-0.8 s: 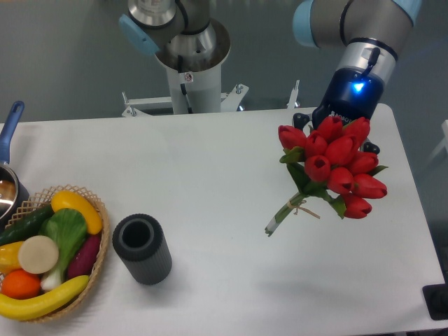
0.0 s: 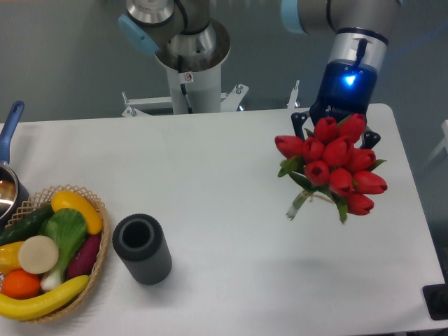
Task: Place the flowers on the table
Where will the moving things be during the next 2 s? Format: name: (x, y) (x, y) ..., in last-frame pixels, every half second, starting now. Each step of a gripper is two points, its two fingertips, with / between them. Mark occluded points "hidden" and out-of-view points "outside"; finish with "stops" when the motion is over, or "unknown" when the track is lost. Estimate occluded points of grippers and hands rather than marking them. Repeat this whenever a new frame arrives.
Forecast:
red tulip bouquet: (332, 167) (299, 200) (267, 232) (254, 243) (250, 249)
gripper: (326, 184)/(309, 179) (316, 198)/(301, 196) (288, 218)/(277, 213) (272, 234)/(263, 228) (281, 241)/(249, 223)

